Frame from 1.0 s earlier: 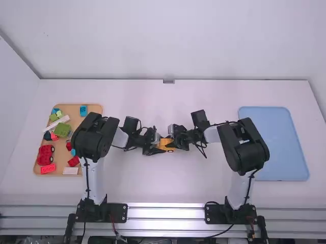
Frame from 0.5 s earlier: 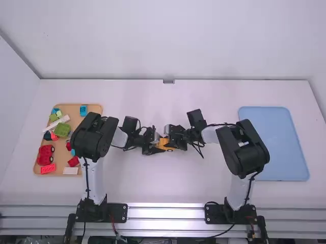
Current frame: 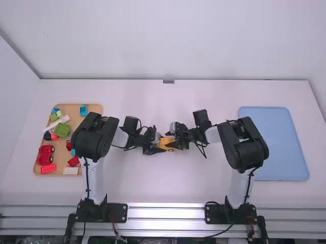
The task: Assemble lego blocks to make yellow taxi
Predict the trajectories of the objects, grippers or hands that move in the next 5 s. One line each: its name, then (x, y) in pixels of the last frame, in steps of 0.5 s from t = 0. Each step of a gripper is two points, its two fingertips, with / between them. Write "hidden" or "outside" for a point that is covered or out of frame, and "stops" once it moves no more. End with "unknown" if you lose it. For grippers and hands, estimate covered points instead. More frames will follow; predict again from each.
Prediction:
yellow lego taxi: (167, 144) (167, 144) (165, 145) (164, 145) (164, 145) (169, 142) (173, 139) (225, 117) (262, 128) (267, 136) hidden
robot's left gripper: (166, 140)/(166, 150) (166, 136)/(166, 154) (160, 130)/(162, 149) (135, 109)/(147, 127) (125, 109)/(141, 124) (125, 109)/(141, 125) (125, 109)/(141, 124) (123, 105)/(140, 120) (123, 103)/(140, 117) (120, 104)/(138, 117) (108, 102)/(130, 112)
robot's right gripper: (165, 145)/(165, 135) (174, 147)/(176, 130) (176, 154)/(178, 136) (164, 155)/(165, 136) (160, 151)/(161, 137) (160, 150)/(161, 140) (165, 147)/(167, 137) (218, 119)/(226, 111) (263, 125)/(276, 127) (259, 134)/(279, 138) (250, 122)/(274, 123)

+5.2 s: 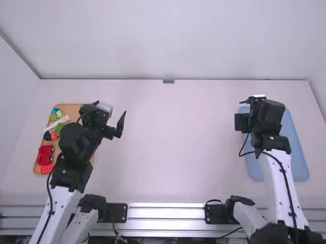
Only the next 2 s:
robot's left gripper: (99, 102)/(124, 112) (79, 111)/(106, 116) (87, 129)/(103, 130) (102, 139)/(108, 139) (105, 139)/(105, 139)
robot's right gripper: (239, 115)/(264, 113) (227, 109)/(251, 105) (235, 113)/(252, 112) (234, 132)/(240, 132) (233, 139)/(234, 139)

